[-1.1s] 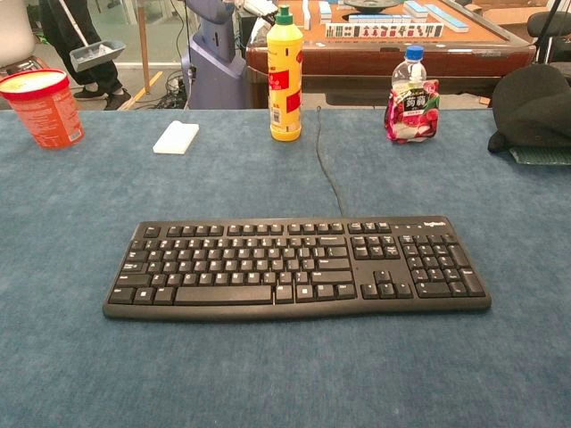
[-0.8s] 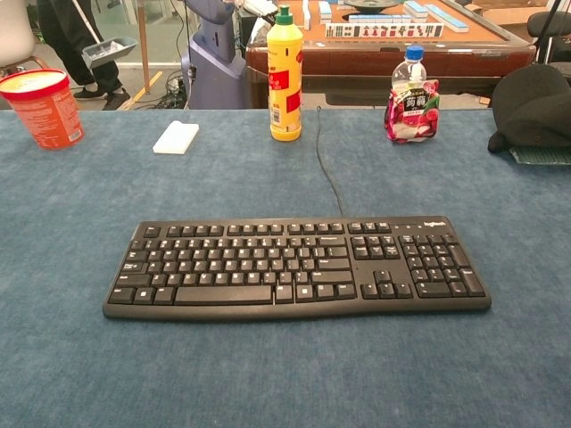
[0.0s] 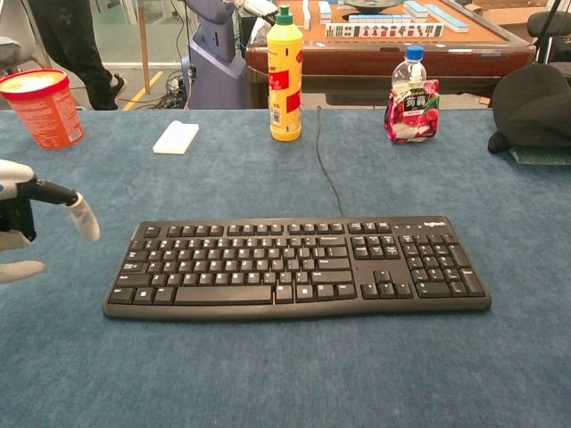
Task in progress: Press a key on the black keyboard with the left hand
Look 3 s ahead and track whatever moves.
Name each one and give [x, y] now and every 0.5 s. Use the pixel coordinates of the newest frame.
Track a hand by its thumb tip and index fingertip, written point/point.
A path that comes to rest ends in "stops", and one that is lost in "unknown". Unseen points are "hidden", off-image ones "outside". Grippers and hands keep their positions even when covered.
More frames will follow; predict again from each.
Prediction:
left robot hand: [43, 266]/[95, 238] [94, 267]/[143, 238] [113, 267]/[158, 239] [114, 275]/[158, 247] [116, 282]/[159, 254] [116, 283]/[158, 256] [73, 257]/[128, 208]

